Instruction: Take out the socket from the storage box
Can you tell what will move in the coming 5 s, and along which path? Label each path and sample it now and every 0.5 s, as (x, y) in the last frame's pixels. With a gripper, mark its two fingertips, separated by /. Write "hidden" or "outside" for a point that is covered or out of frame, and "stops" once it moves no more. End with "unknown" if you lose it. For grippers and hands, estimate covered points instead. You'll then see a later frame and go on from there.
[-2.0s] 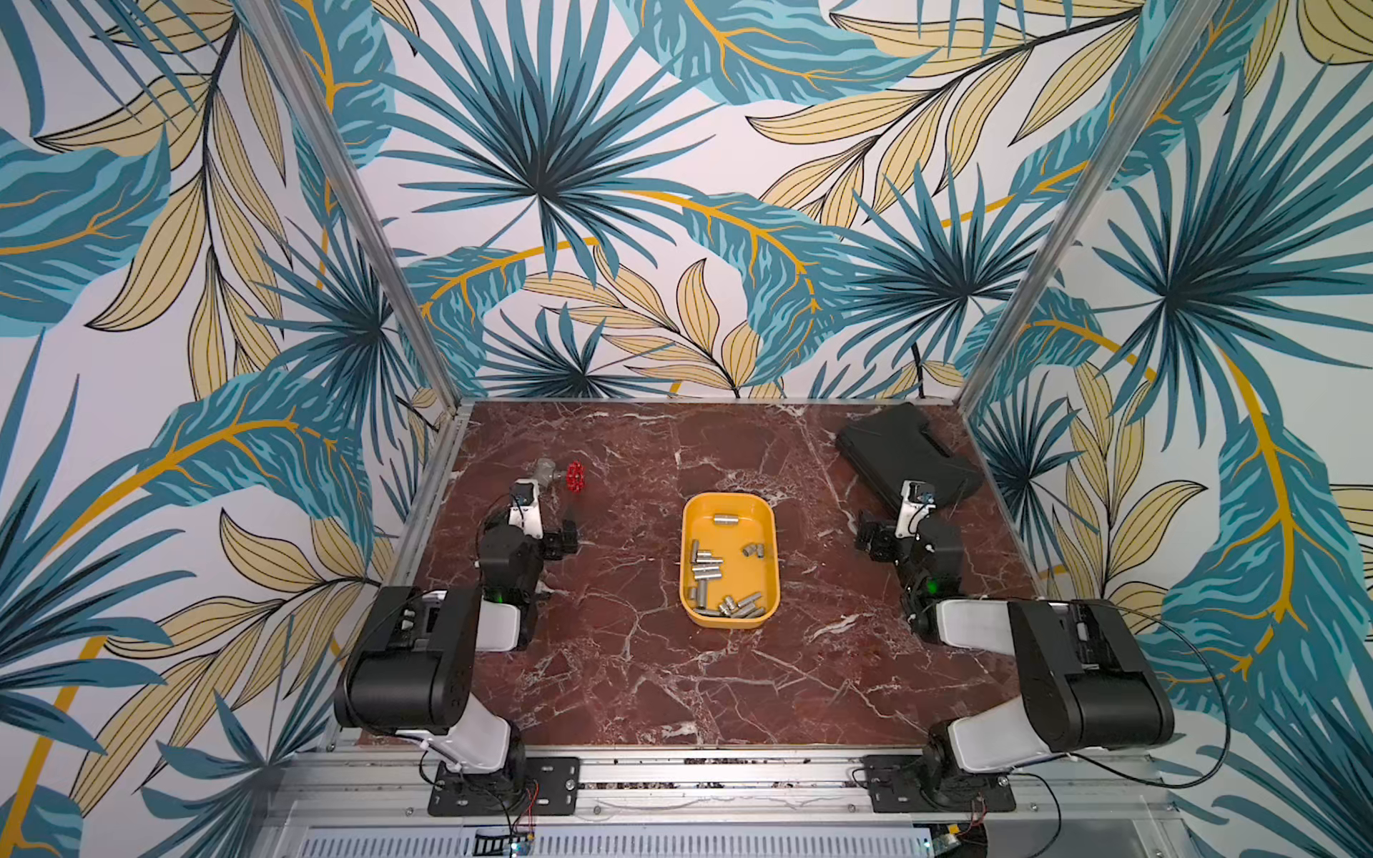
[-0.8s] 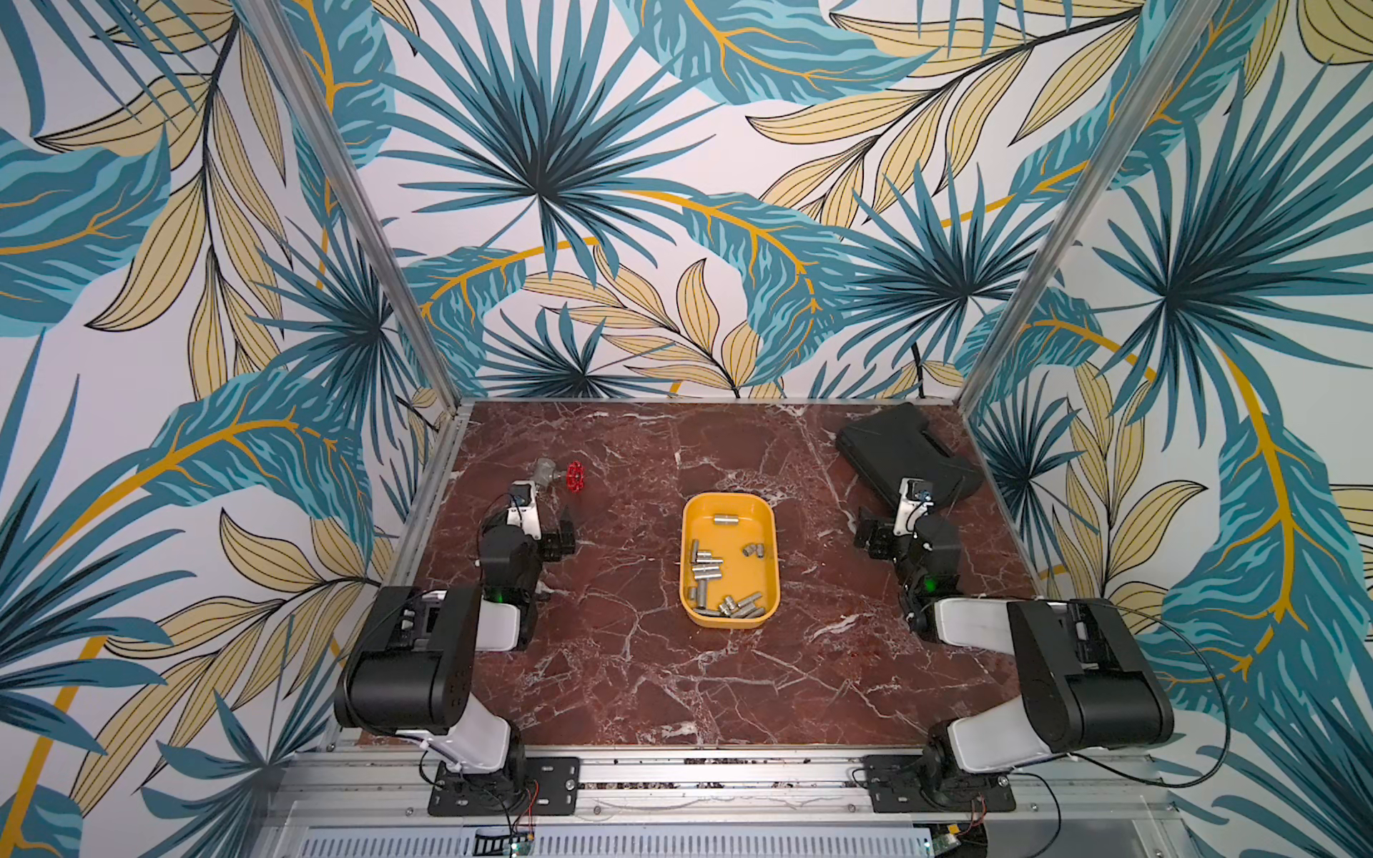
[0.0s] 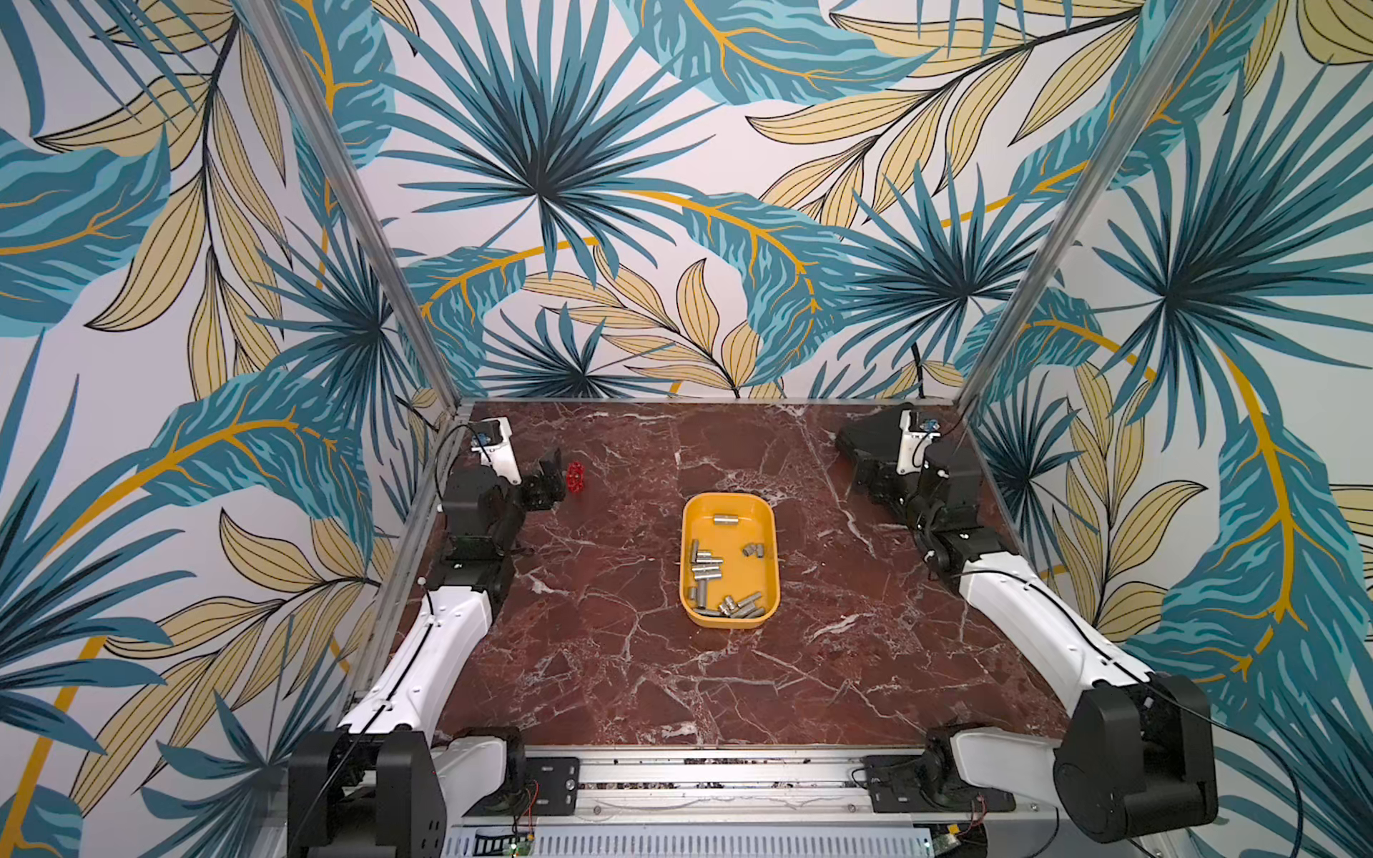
long silver socket: (725, 519) (725, 519) hidden hidden hidden hidden hidden hidden hidden hidden (794, 534)
robot's left gripper: (509, 456)/(558, 451) (577, 508)/(616, 498) (593, 522)/(629, 510) (600, 526)/(635, 515) (600, 530)/(637, 518) (599, 529)/(636, 517) (610, 534)/(647, 522) (613, 536)/(650, 523) (617, 535)/(653, 523) stops
robot's right gripper: (853, 455)/(908, 455) (732, 497)/(773, 487) (711, 509)/(748, 506) (714, 519)/(744, 518) (716, 521)/(738, 520) (741, 481)/(765, 481) (791, 524)/(814, 524) (784, 532)/(806, 532) stops

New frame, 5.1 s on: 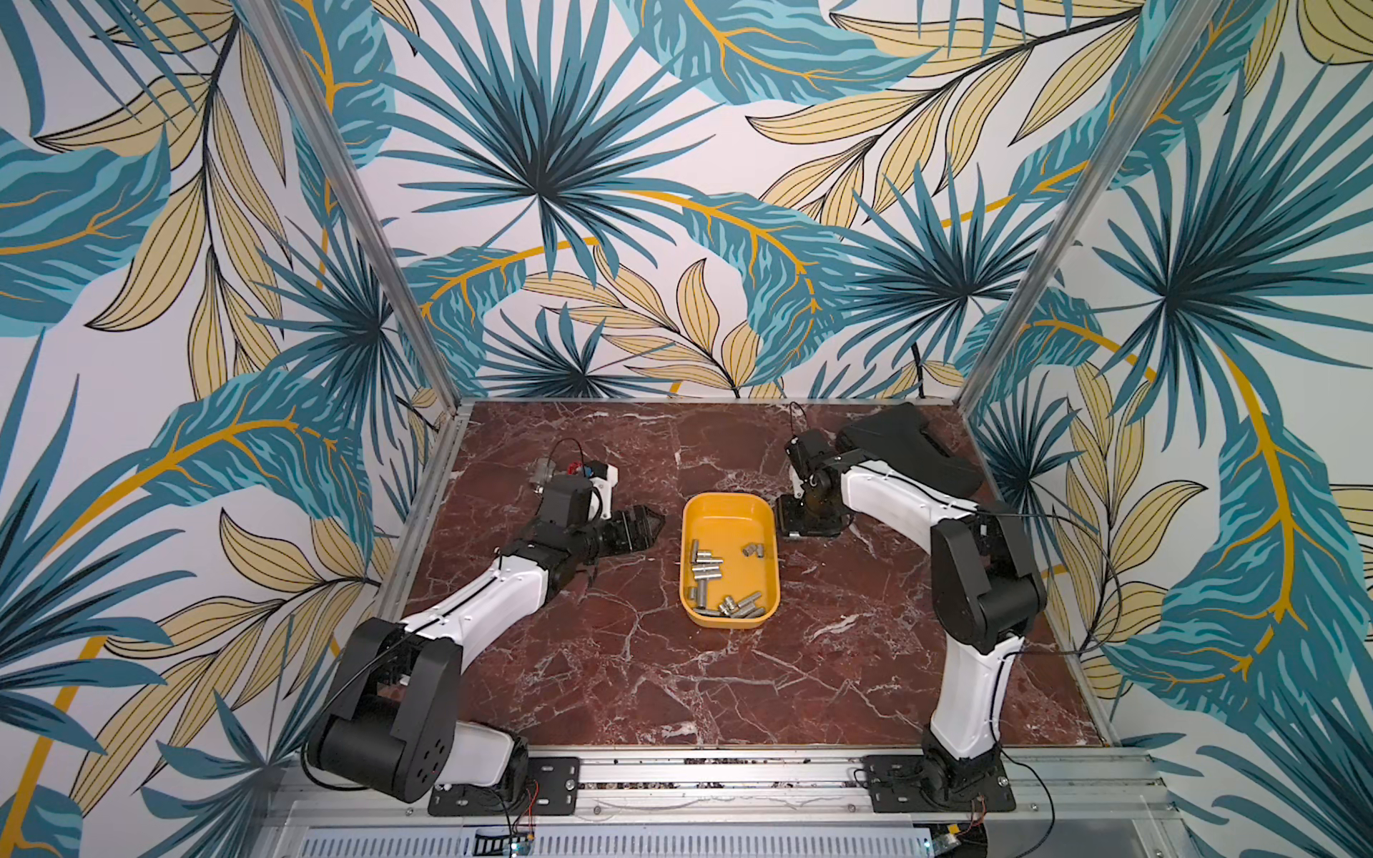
robot's left gripper: (627, 528)/(665, 520) (693, 518)/(718, 526) (726, 535)/(748, 548) (734, 540)/(754, 554) (738, 543)/(754, 555) (744, 545)/(754, 552) (733, 519)/(741, 524) (635, 484)/(644, 485) (632, 522)/(641, 523) stops
robot's right gripper: (782, 530)/(812, 531) (804, 524)/(837, 527) (816, 530)/(848, 535) (819, 535)/(852, 542) (816, 539)/(848, 547) stops

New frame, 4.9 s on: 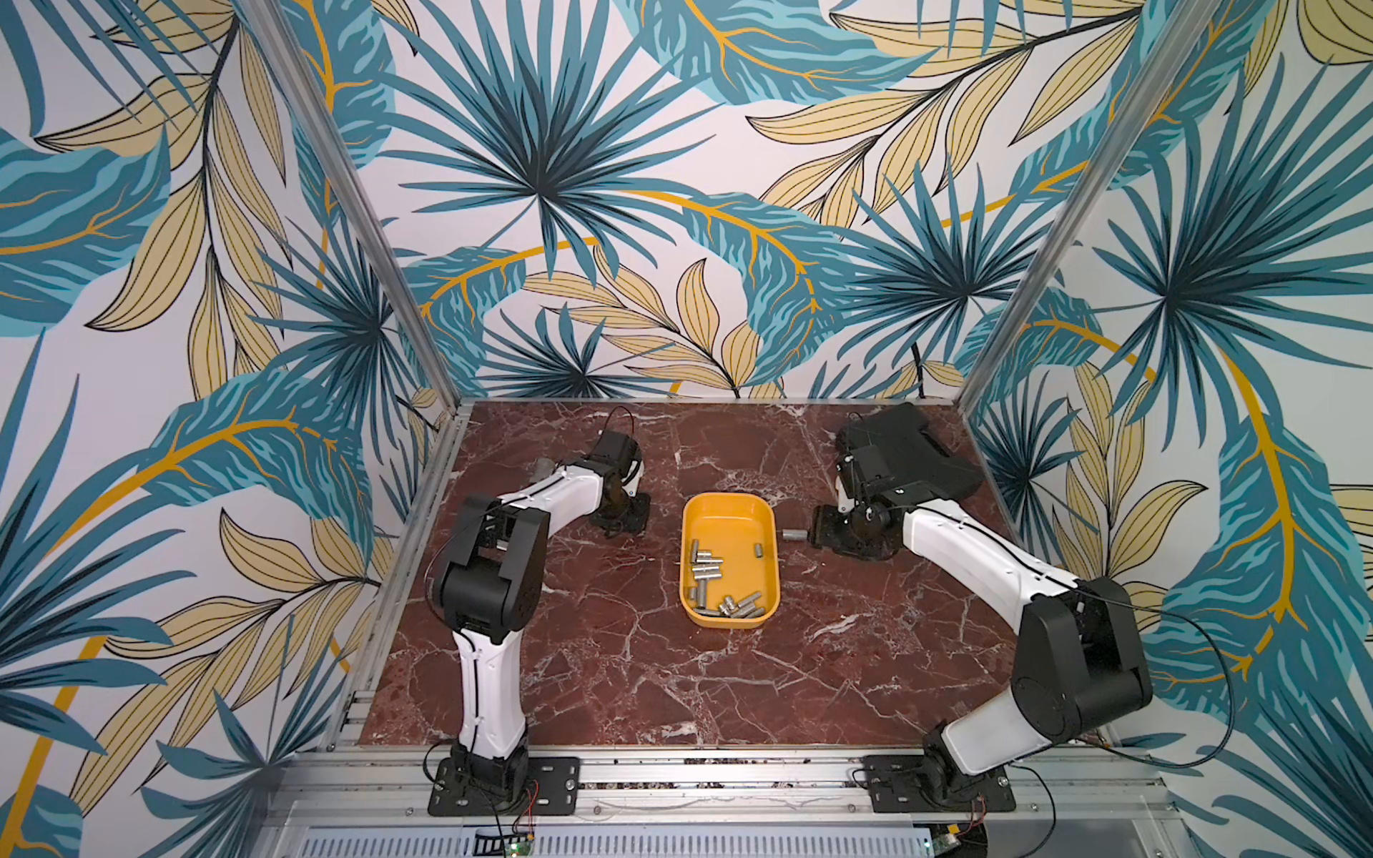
robot's left gripper: (629, 523)/(643, 525) (626, 523)/(644, 525) (622, 517)/(642, 518) (611, 514)/(634, 515) (603, 533)/(628, 532) stops
robot's right gripper: (810, 538)/(842, 545) (809, 534)/(841, 542) (809, 532)/(840, 540) (748, 522)/(780, 522) (702, 541)/(727, 537) (699, 555)/(716, 551) (704, 554)/(716, 552) (716, 533)/(727, 531) (812, 525)/(823, 526) (821, 541)/(833, 542) (818, 535)/(830, 536)

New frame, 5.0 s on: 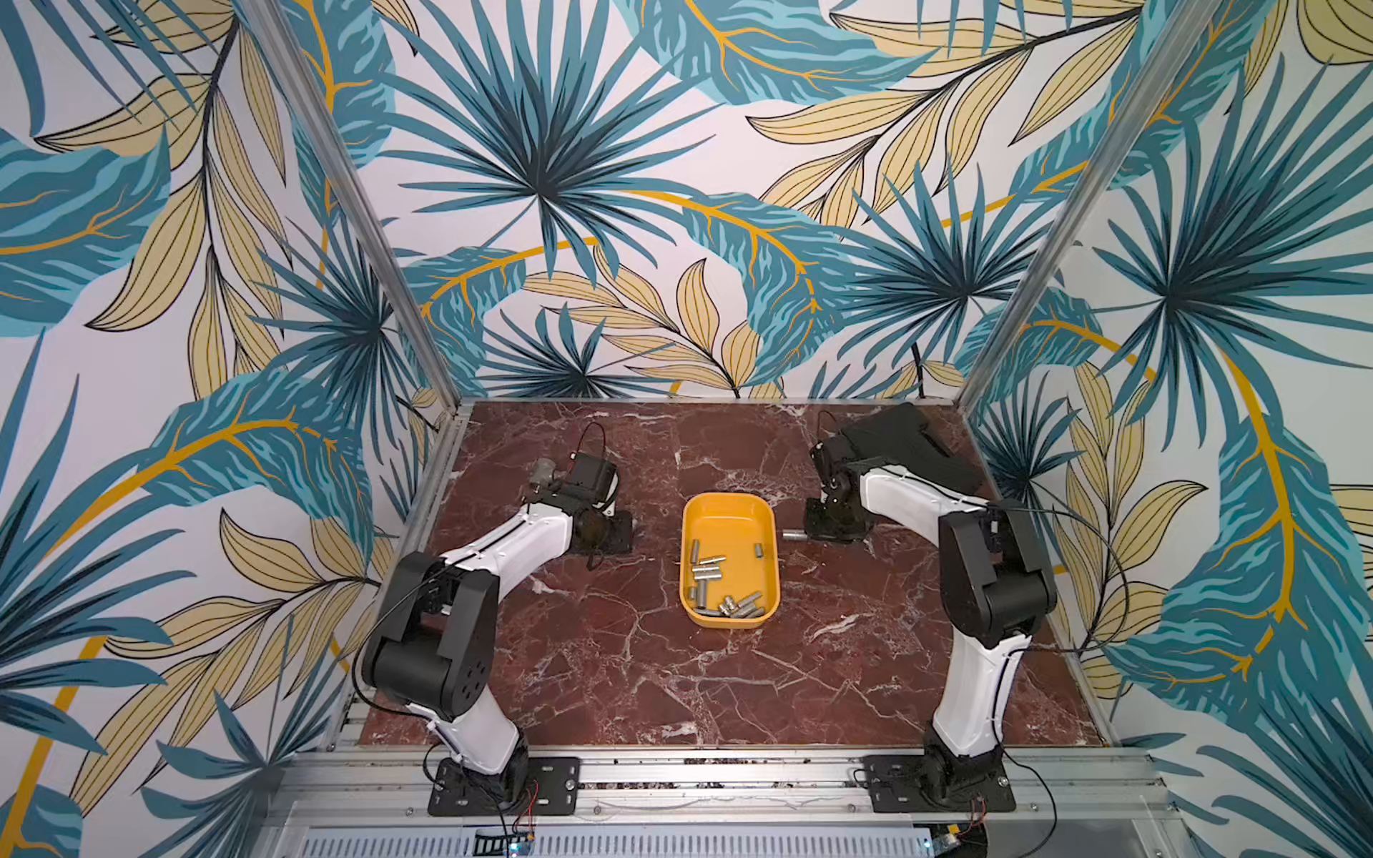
long silver socket: (710, 560) (710, 560) (710, 560) (710, 560) hidden hidden hidden hidden hidden hidden (614, 534)
robot's left gripper: (607, 541)/(632, 539) (607, 542)/(633, 541) (612, 541)/(638, 540) (637, 536)/(662, 539) (707, 546)/(726, 557) (708, 556)/(725, 569) (715, 554)/(724, 562) (715, 550)/(721, 555) (637, 489)/(644, 490) (612, 522)/(618, 522) (613, 527)/(622, 527)

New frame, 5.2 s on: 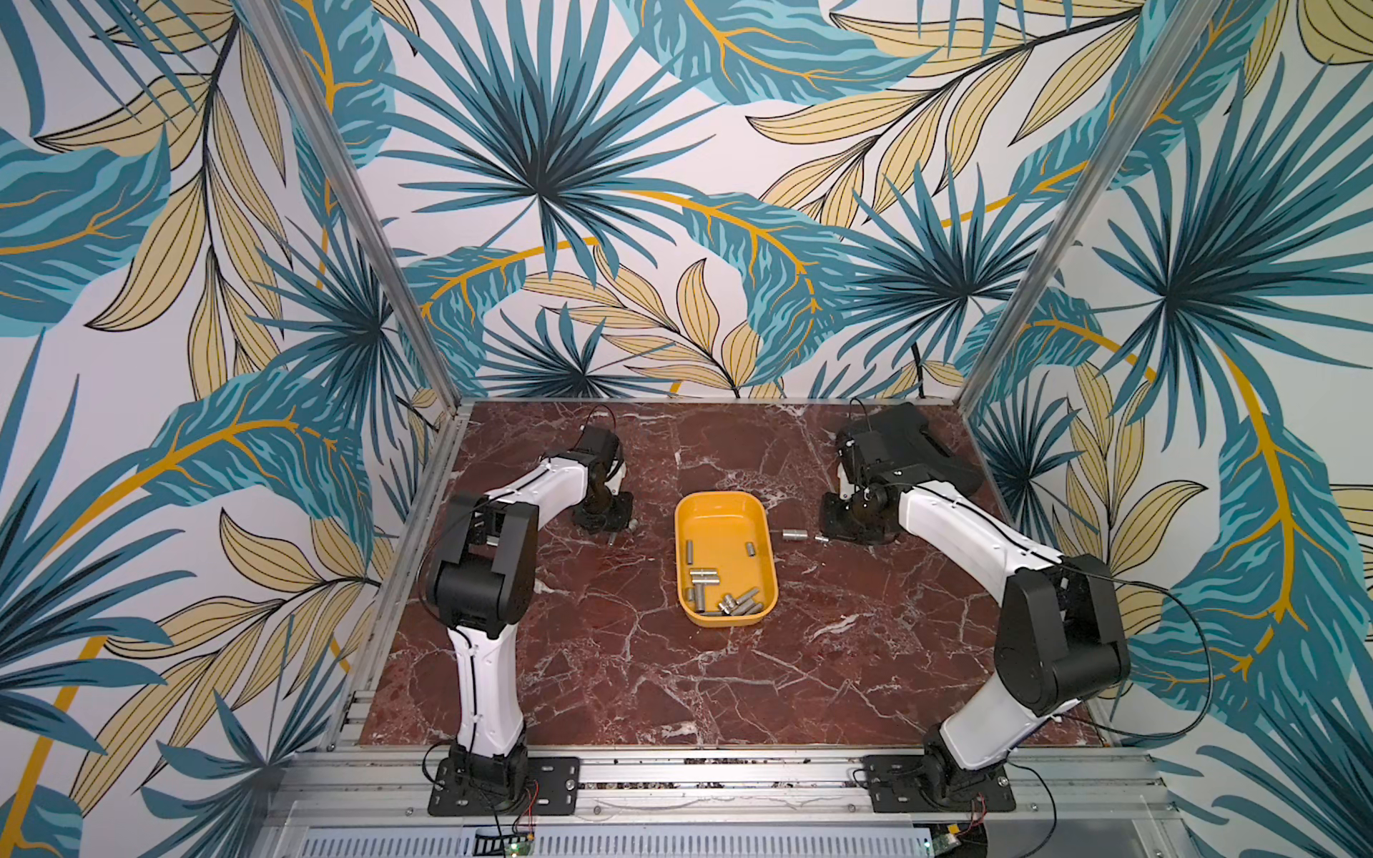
short silver socket: (633, 530) (633, 530) (633, 530) hidden hidden hidden hidden hidden (598, 534) hidden hidden
robot's left gripper: (612, 526)/(623, 526) (609, 525)/(625, 526) (607, 504)/(627, 505) (653, 529)/(671, 533) (655, 527)/(664, 529) (613, 502)/(622, 503) (593, 532)/(603, 533) (588, 531)/(608, 532) (581, 509)/(608, 510) (577, 532)/(604, 531) (580, 531)/(607, 528)
robot's right gripper: (823, 528)/(839, 531) (819, 523)/(836, 526) (746, 516)/(762, 515) (730, 529)/(747, 528) (729, 527)/(746, 527) (729, 528)/(745, 527) (727, 528)/(743, 528) (726, 528)/(743, 528) (697, 537)/(714, 536) (686, 553)/(698, 551) (689, 555)/(697, 554)

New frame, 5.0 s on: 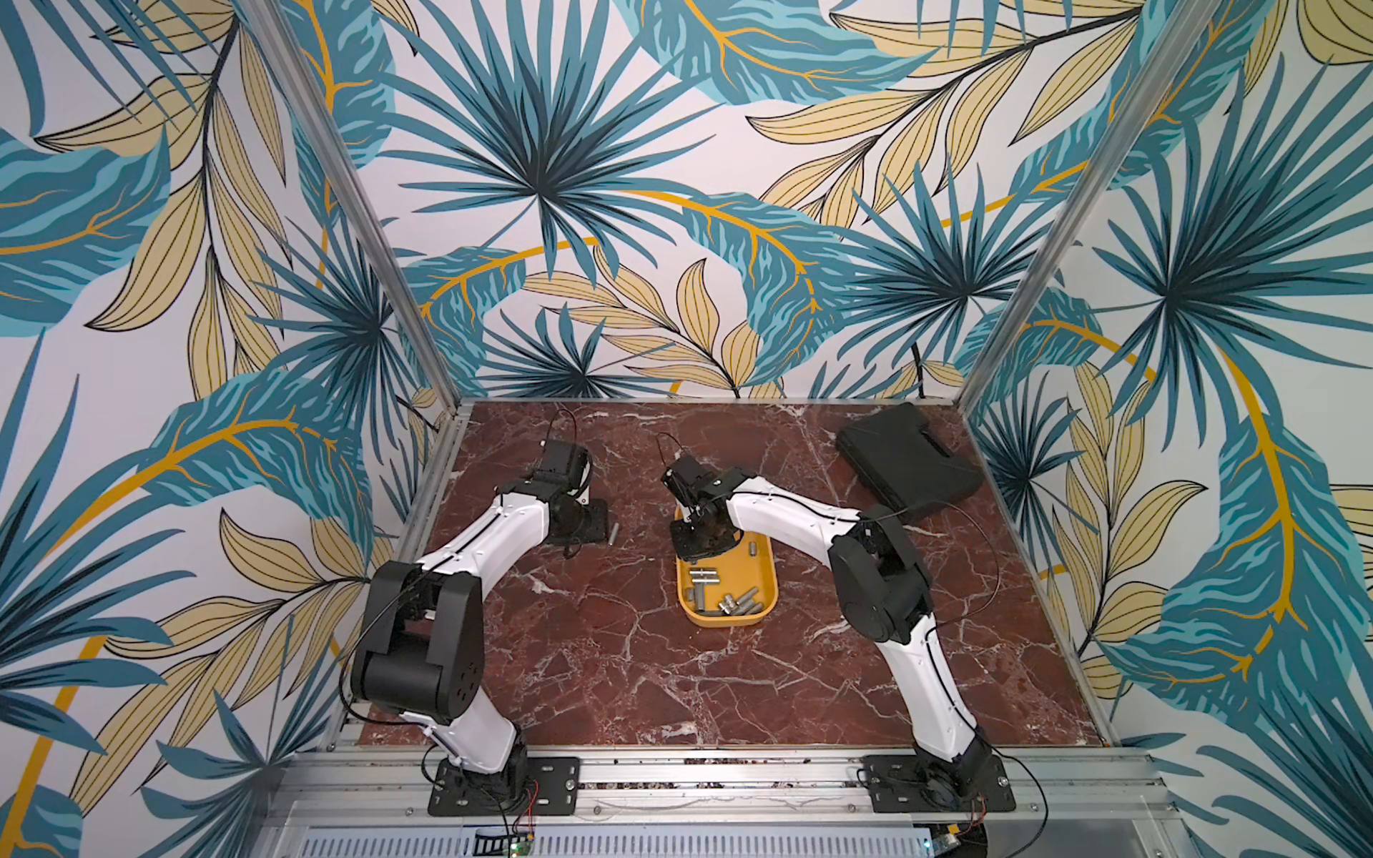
long silver socket: (689, 551) hidden hidden hidden (841, 541) stops
robot's left gripper: (580, 531)/(607, 528) (586, 531)/(613, 528) (631, 531)/(657, 531) (680, 523)/(705, 527) (687, 527)/(712, 532) (689, 535)/(714, 541) (704, 548)/(724, 558) (698, 563)/(714, 575) (698, 562)/(713, 573) (700, 554)/(714, 565) (705, 549)/(721, 561)
robot's right gripper: (689, 556)/(697, 554) (701, 551)/(705, 550) (802, 507)/(807, 508) (837, 541)/(841, 541) (842, 539)/(847, 539) (838, 538)/(849, 541) (842, 509)/(856, 512) stops

